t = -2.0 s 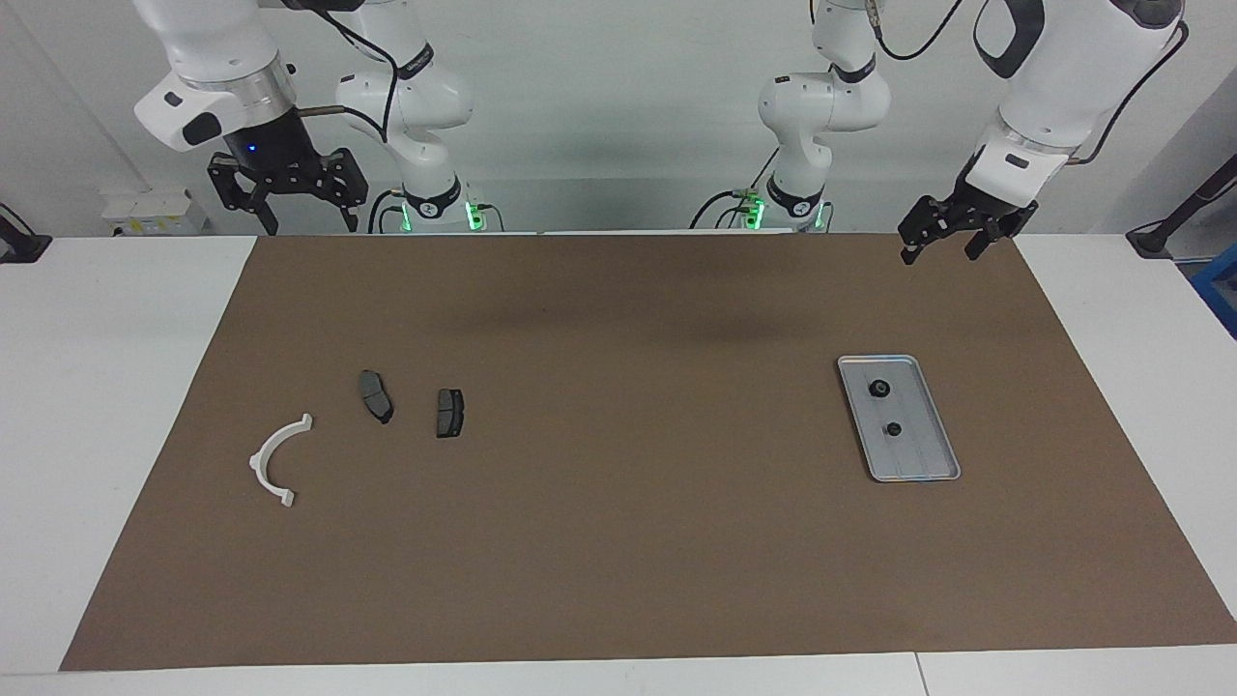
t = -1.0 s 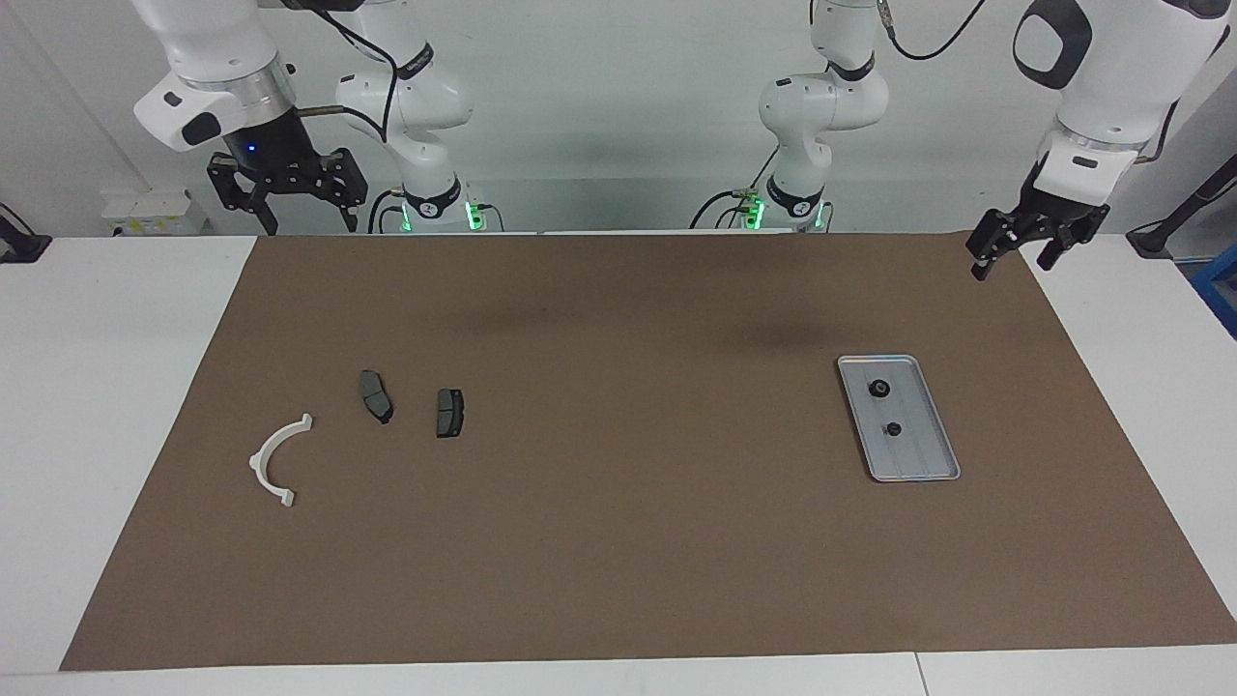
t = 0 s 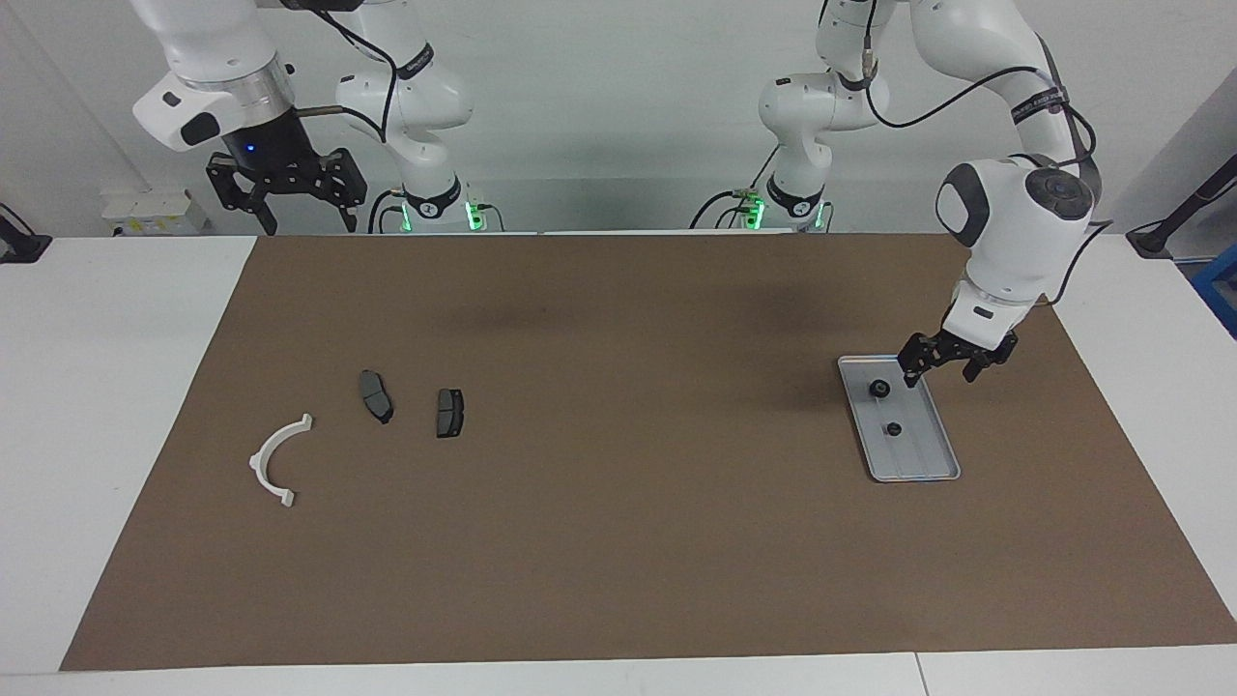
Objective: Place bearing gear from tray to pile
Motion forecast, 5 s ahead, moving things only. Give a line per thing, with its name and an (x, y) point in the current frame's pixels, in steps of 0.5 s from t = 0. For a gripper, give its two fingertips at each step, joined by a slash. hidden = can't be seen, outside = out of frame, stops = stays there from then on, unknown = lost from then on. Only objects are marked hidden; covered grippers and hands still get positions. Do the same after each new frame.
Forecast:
larger black bearing gear: (879, 389) (879, 389) (879, 389) (879, 389) (879, 389) (879, 389) (878, 388) (885, 387) (881, 387) (743, 383) (683, 388)
robot's left gripper: (913, 384)/(967, 378) (886, 388)/(935, 382) (876, 396)/(924, 389) (852, 395)/(899, 389) (856, 396)/(902, 388) (860, 395)/(903, 388) (866, 396)/(892, 391) (873, 398)/(890, 395) (901, 395)/(922, 391) (721, 383)/(741, 379) (679, 396)/(698, 392)

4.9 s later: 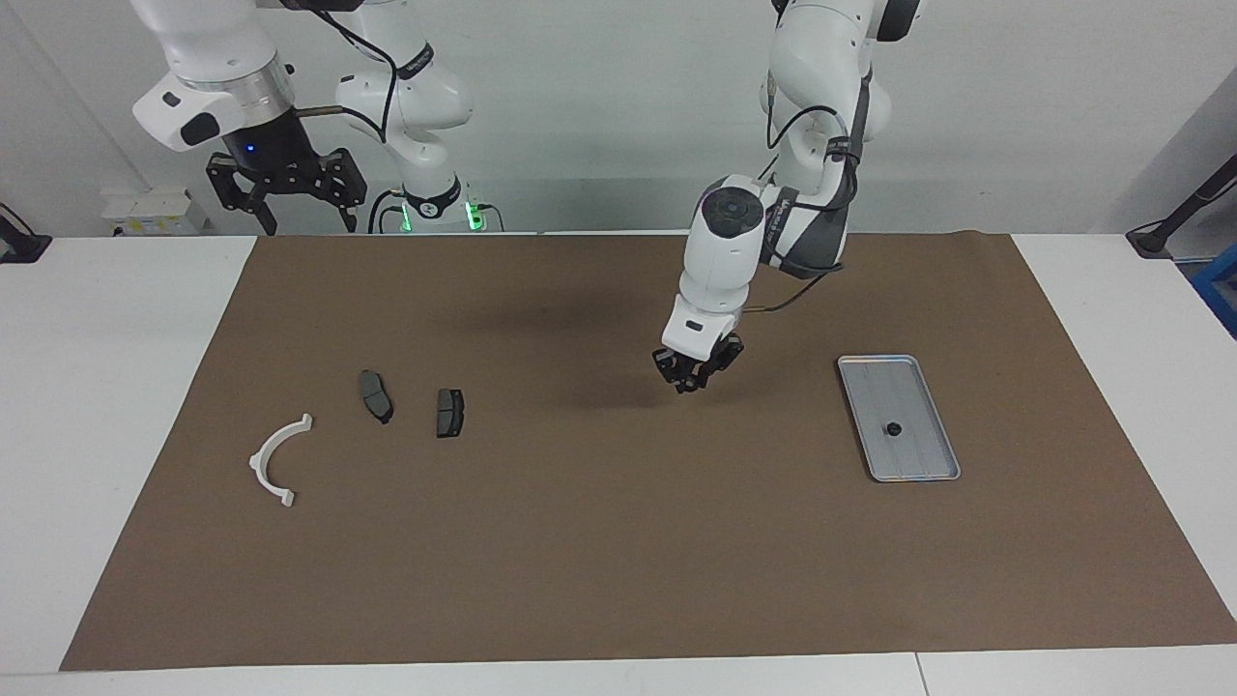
larger black bearing gear: (684, 385) (680, 403) (680, 412) stops
robot's left gripper: (682, 390)/(700, 386) (675, 412)/(693, 407) (677, 420)/(695, 415) (668, 423)/(707, 412) (784, 458)/(830, 444) (901, 454)/(952, 443) (894, 413)/(940, 406) (872, 420)/(912, 414) (893, 429)/(933, 423) (887, 435)/(926, 430) (890, 435)/(916, 432)
robot's right gripper: (275, 230)/(349, 227) (290, 249)/(362, 248) (331, 285)/(398, 285) (373, 313)/(437, 315) (436, 333)/(495, 341) (541, 354)/(592, 370) (625, 373)/(675, 392) (652, 397)/(701, 415) (656, 408)/(704, 426) stops

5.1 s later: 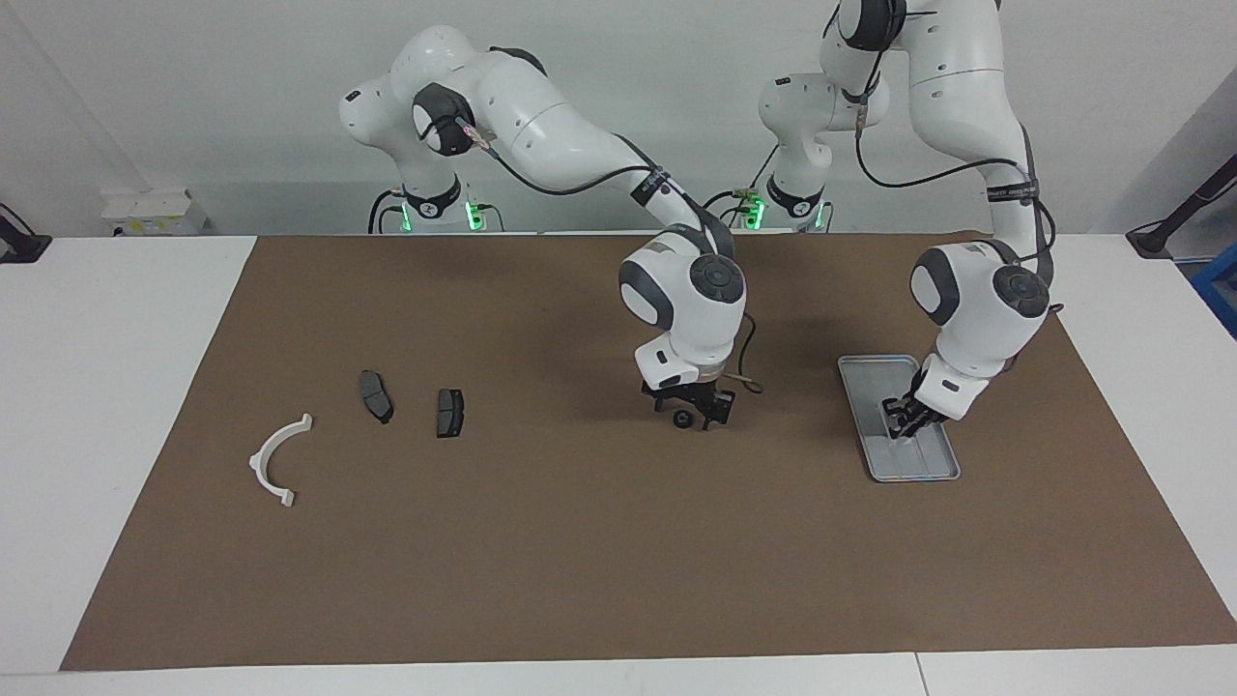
larger black bearing gear: (682, 418) (682, 418) (677, 416) (489, 430) (358, 493) stops
smaller black bearing gear: (893, 429) (911, 433) (880, 429) (821, 430) (713, 414) (690, 418) stops
robot's left gripper: (896, 435)/(912, 433) (907, 437)/(920, 436) (885, 434)/(899, 432) (821, 435)/(834, 432) (715, 419)/(728, 416) (690, 422)/(702, 419) (688, 427)/(700, 424) (677, 429)/(713, 419) (760, 459)/(809, 443) (1016, 431)/(1070, 409) (1010, 302)/(1071, 292)
robot's right gripper: (660, 409)/(703, 427) (669, 416)/(697, 426) (667, 417)/(685, 424) (468, 430)/(492, 432) (345, 498)/(368, 494) (351, 501)/(373, 497) (324, 480)/(387, 468) (417, 399)/(481, 400) (507, 367)/(566, 378) (575, 364)/(629, 380) (648, 393)/(697, 415)

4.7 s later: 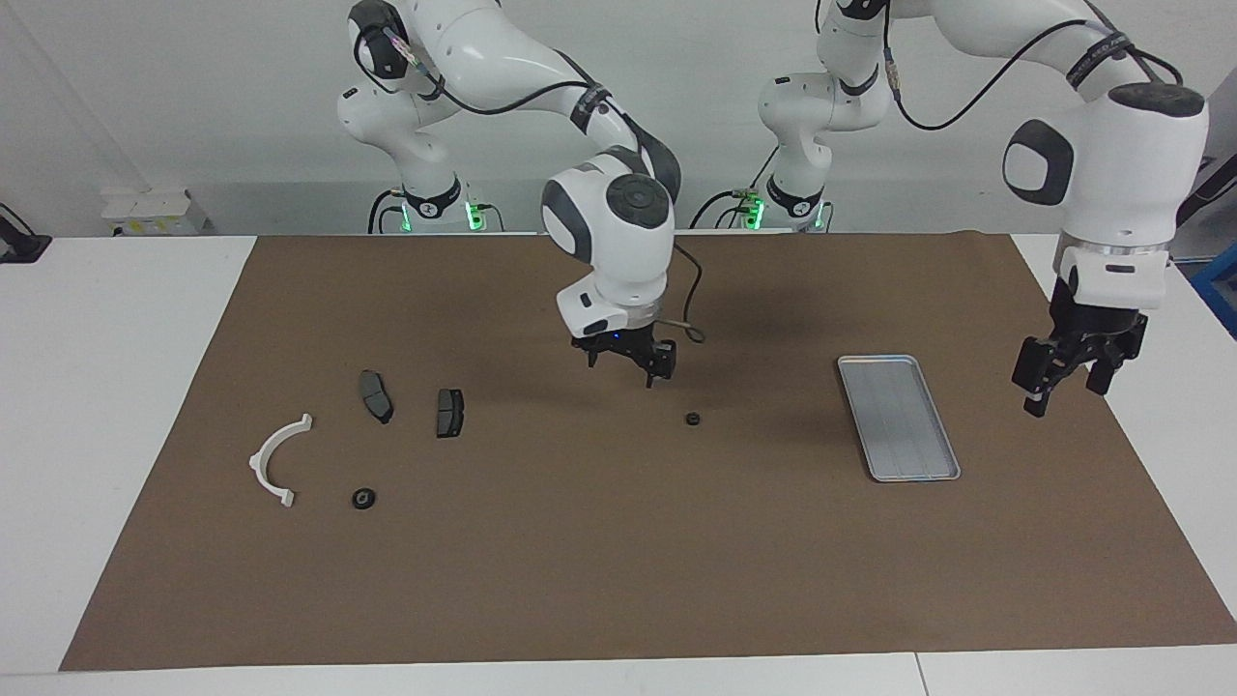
smaller black bearing gear: (692, 418) (692, 418) (692, 418) (692, 418) (690, 419) (605, 434) (461, 469) (423, 496) stops
robot's left gripper: (1048, 380)/(1109, 361) (981, 280)/(1039, 273) (912, 295)/(975, 296) (928, 296)/(992, 295) (935, 297)/(1000, 295) (938, 295)/(1005, 292) (951, 283)/(1018, 279) (952, 283)/(1019, 279) (954, 283)/(1021, 279) (946, 287)/(1012, 283) (943, 271)/(1009, 268)
robot's right gripper: (619, 371)/(670, 392) (654, 399)/(703, 420) (669, 407)/(717, 425) (673, 414)/(711, 428) (686, 420)/(699, 425) (551, 440)/(566, 442) (425, 489)/(441, 488) (417, 499)/(432, 498) (401, 494)/(443, 492) (373, 492)/(431, 491) (349, 481)/(410, 481)

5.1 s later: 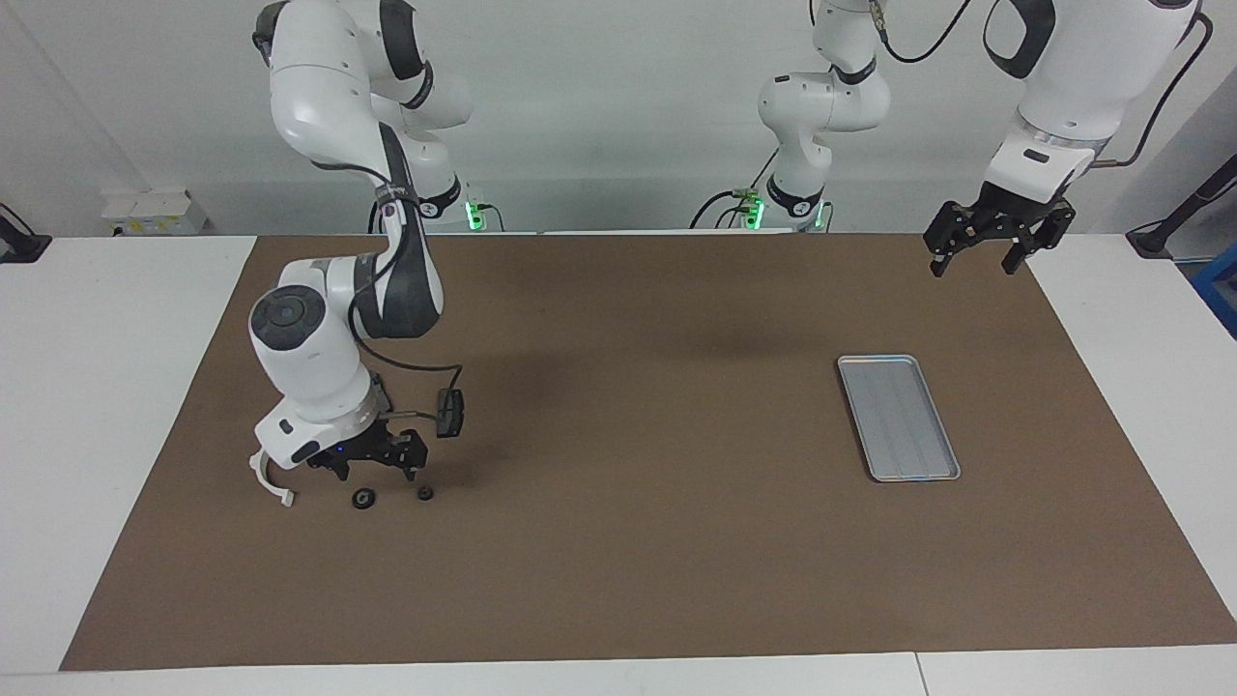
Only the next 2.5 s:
robot's right gripper: (342, 464)/(405, 464) (295, 300)/(367, 302) (299, 211)/(371, 211) stops

